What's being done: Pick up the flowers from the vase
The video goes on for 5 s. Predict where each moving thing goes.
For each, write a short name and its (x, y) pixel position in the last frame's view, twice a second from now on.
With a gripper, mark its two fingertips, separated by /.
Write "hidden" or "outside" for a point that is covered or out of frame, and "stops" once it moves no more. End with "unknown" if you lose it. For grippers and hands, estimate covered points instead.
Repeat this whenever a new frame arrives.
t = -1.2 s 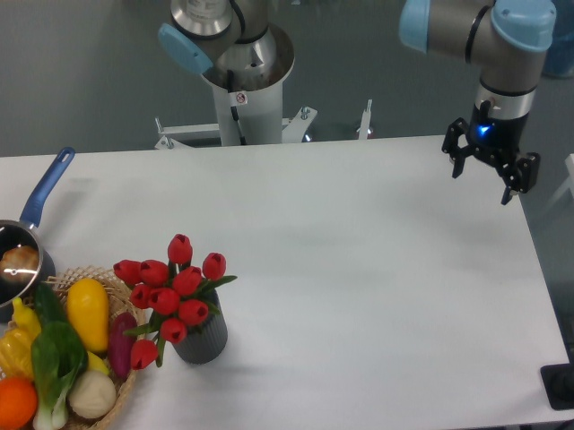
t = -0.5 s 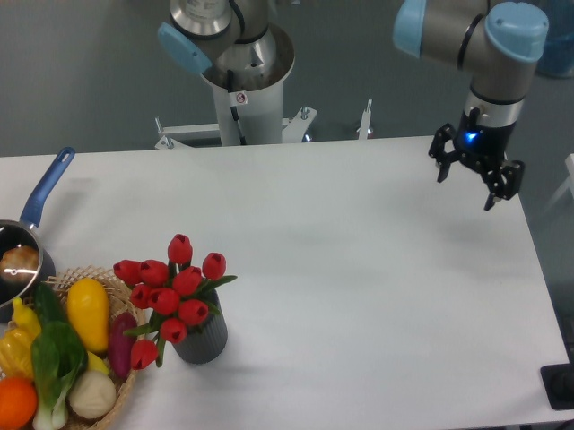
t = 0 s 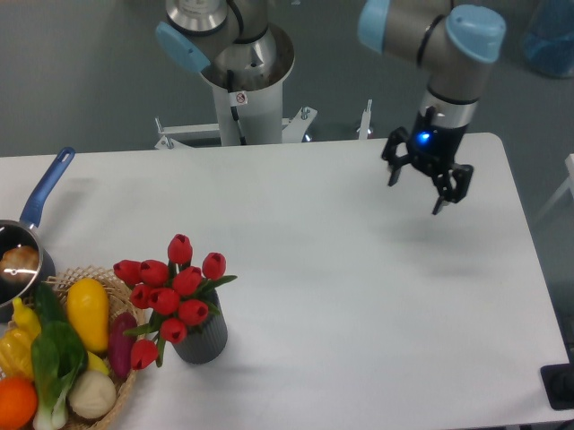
red tulip bouquet: (171, 298) (171, 298) (171, 298) (171, 298) (171, 298) (171, 299) (175, 312) (171, 305) (168, 284) (183, 257) (216, 239)
dark grey ribbed vase: (196, 324) (196, 324) (196, 324) (196, 324) (196, 324) (196, 324) (195, 326) (196, 321) (195, 315) (190, 310) (187, 307)
gripper: (433, 209)/(393, 183) (372, 240)/(331, 210) (332, 253)/(288, 221) (248, 275)/(211, 232) (223, 295)/(189, 249) (213, 314)/(184, 272) (198, 297)/(195, 293) (193, 284)/(191, 281) (183, 258)/(180, 255) (193, 232)/(190, 229) (213, 213)/(212, 212)

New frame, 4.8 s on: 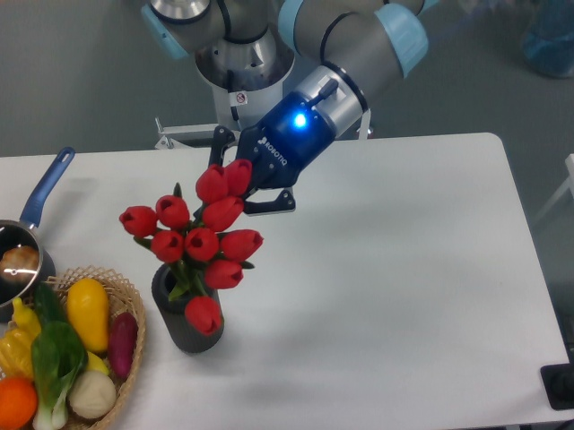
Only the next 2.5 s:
red tulip bouquet: (196, 242) (242, 235) (288, 228) (333, 225) (376, 227) (420, 229)
dark grey ribbed vase: (187, 307) (187, 307) (187, 307) (192, 310) (202, 315) (213, 321)
gripper: (205, 219)/(204, 218) (215, 211)/(214, 210) (267, 201)/(265, 200) (317, 221)/(316, 220) (377, 232)/(375, 232) (435, 209)/(431, 207)

